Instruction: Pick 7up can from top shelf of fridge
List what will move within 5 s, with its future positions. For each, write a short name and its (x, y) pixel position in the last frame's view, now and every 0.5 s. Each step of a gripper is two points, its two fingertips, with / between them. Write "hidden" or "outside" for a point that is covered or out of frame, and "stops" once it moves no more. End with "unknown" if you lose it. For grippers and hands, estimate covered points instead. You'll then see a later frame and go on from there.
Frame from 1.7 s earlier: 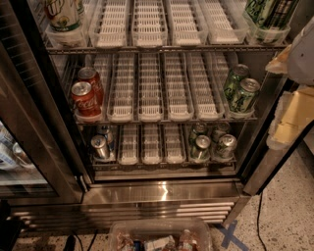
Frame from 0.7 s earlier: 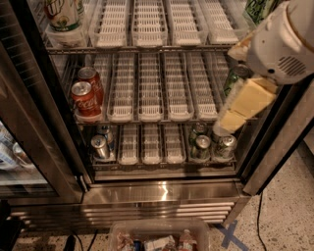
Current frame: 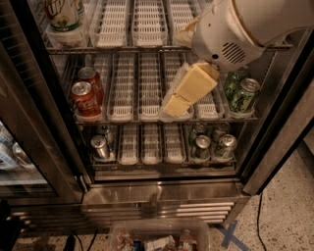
robot gripper with yellow fingers: (164, 118)/(176, 37) (149, 118)/(166, 36) (109, 116)/(138, 34) (55, 113)/(102, 30) (2, 109)/(66, 27) (1, 108)/(63, 26) (0, 101)/(63, 23) (2, 93)/(72, 21) (10, 85)/(89, 25) (8, 73)/(96, 25) (0, 65)/(89, 18)

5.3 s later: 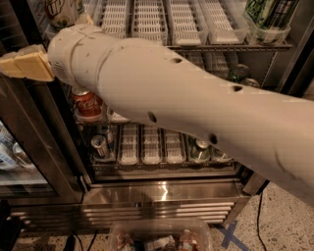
robot gripper with yellow fingers: (0, 64)/(87, 14) (18, 51)/(98, 9) (36, 39)/(109, 4) (45, 33)/(118, 0) (36, 39)/(123, 0) (25, 46)/(106, 10) (20, 44)/(98, 9) (22, 39)/(96, 5) (28, 37)/(94, 5) (29, 32)/(88, 3) (30, 27)/(82, 0)

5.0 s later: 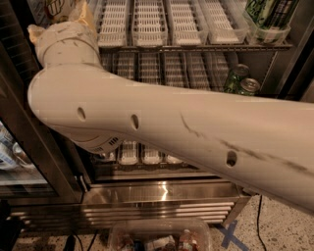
robot gripper with yellow fingers: (30, 27)/(82, 0) (28, 21)/(78, 0) (30, 16)/(76, 0) (33, 15)/(78, 0) (36, 14)/(80, 0) (38, 11)/(81, 0) (38, 9)/(82, 0) (40, 10)/(79, 0) stops

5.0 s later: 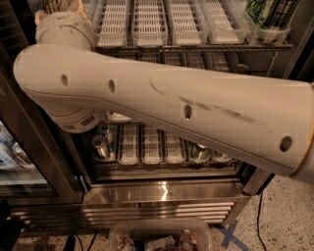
white and green 7up can: (62, 14) hidden hidden hidden hidden hidden hidden hidden hidden (180, 20) (186, 26)
robot gripper with yellow fingers: (41, 10)/(77, 0) (42, 5)/(78, 0) (43, 0)/(80, 0) (43, 0)/(83, 0) (44, 0)/(85, 0) (64, 0)/(107, 0) (74, 2)/(117, 0) (82, 1)/(122, 0) (124, 6)/(150, 0) (162, 14)/(180, 2) (169, 20)/(186, 4)

